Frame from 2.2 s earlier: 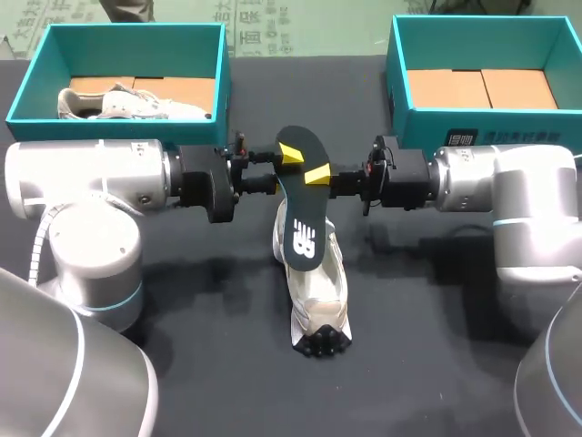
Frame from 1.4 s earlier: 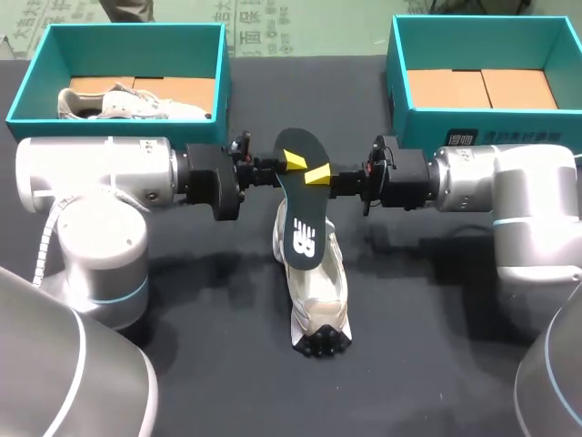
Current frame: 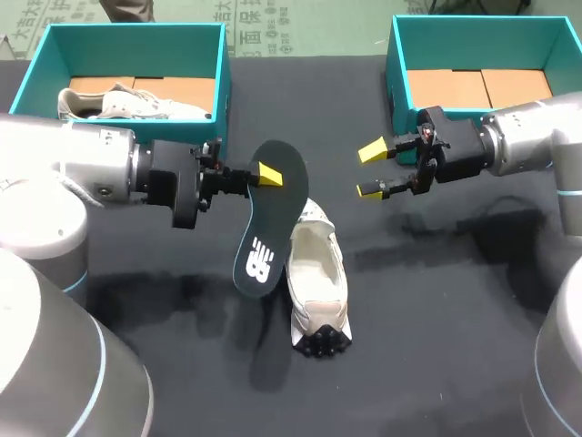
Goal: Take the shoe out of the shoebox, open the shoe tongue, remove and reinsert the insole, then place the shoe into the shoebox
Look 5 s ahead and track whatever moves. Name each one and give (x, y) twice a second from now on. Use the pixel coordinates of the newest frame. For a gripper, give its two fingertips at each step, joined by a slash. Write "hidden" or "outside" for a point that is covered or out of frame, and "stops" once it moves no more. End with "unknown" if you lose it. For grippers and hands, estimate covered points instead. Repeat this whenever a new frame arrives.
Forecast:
black insole with white logo: (272, 216) (273, 229) (271, 254) (271, 261) (280, 267) (283, 259) (282, 255) (283, 248) (283, 245) (286, 250) (293, 257)
robot's left gripper: (281, 180)/(280, 183) (281, 186)/(280, 189) (282, 217)/(281, 220) (283, 227)/(282, 230) (293, 237)/(292, 241) (296, 237)/(296, 241) (296, 250)/(296, 254) (297, 250)/(297, 254) (298, 254)/(299, 258) (303, 261)/(304, 265) (311, 265)/(311, 269)
robot's right gripper: (361, 156)/(359, 187) (367, 166)/(368, 190) (388, 178)/(395, 191) (391, 200)/(403, 202) (405, 231)/(419, 225) (405, 245)/(419, 232) (390, 268)/(405, 246) (392, 285)/(402, 255) (389, 300)/(398, 267) (377, 316)/(380, 274) (370, 319)/(371, 275)

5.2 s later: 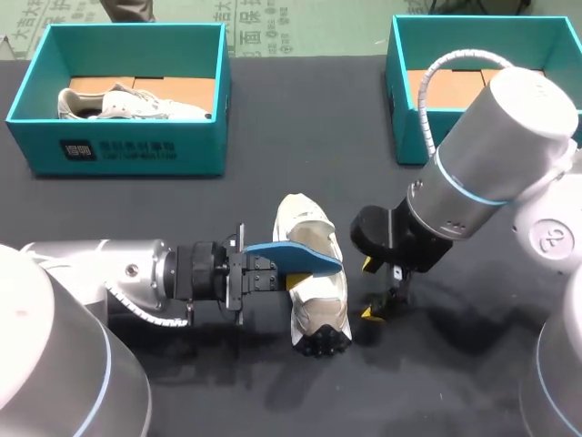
black insole with white logo: (296, 259) (300, 274) (304, 281) (307, 283) (309, 282) (313, 284) (316, 283) (318, 284) stops
robot's left gripper: (313, 269)/(313, 272) (314, 276)/(314, 279) (318, 280)/(318, 283) (322, 282)/(321, 286) (321, 279)/(321, 283) (323, 282)/(323, 285) (323, 281)/(323, 284) (321, 280)/(320, 284) (320, 277)/(320, 280) (323, 274)/(323, 281) (323, 270)/(323, 282)

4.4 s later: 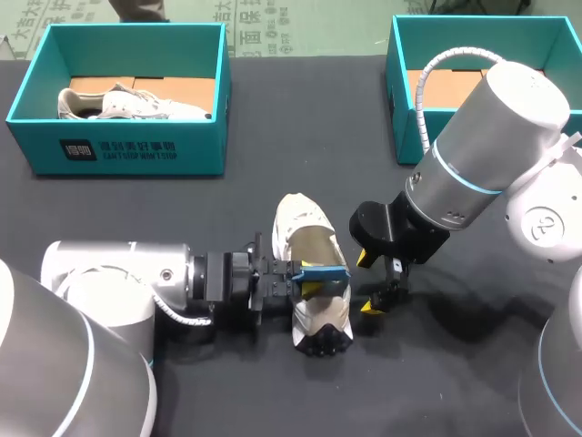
black insole with white logo: (321, 280) (322, 283) (322, 282) (323, 277) (323, 282) (321, 278) (321, 275) (323, 278) (322, 277) (319, 274) (315, 266)

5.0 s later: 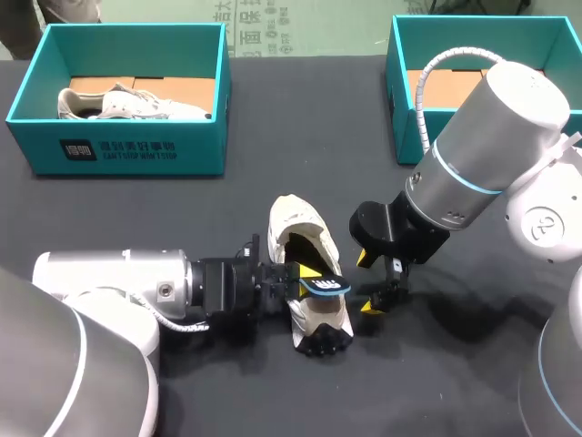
robot's left gripper: (320, 276)/(320, 279) (328, 270)/(328, 281) (333, 271)/(333, 282) (327, 279)/(326, 282) (323, 275)/(323, 278) (328, 266)/(328, 283) (331, 276)/(331, 281) (323, 278)/(323, 281) (325, 270)/(325, 279) (331, 268)/(330, 287) (325, 279)/(324, 282)

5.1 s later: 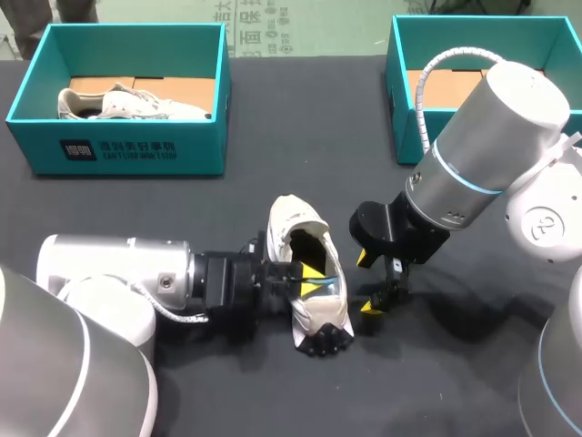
robot's left gripper: (323, 278)/(323, 280) (328, 269)/(327, 281) (328, 264)/(326, 286) (322, 265)/(318, 287) (308, 267)/(302, 288) (296, 257)/(286, 278) (274, 252)/(259, 270) (253, 254)/(247, 258) (241, 246)/(241, 246) (256, 248)/(256, 248) (282, 255)/(282, 255)
robot's right gripper: (367, 311)/(363, 269) (367, 311)/(363, 269) (367, 311)/(363, 269) (380, 306)/(375, 264) (413, 294)/(406, 252) (432, 287)/(422, 245) (436, 287)/(427, 246) (478, 283)/(466, 242) stops

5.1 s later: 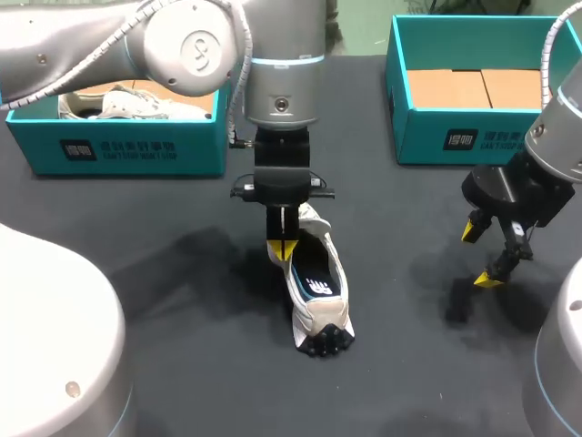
robot's left gripper: (283, 255)/(283, 255) (299, 286)/(299, 286) (310, 295)/(310, 295) (320, 293)/(320, 293) (325, 311)/(325, 311) (331, 313)/(331, 313) (327, 307)/(327, 307) (324, 287)/(324, 287) (318, 274)/(318, 274) (323, 274)/(301, 279) (336, 269)/(288, 280)

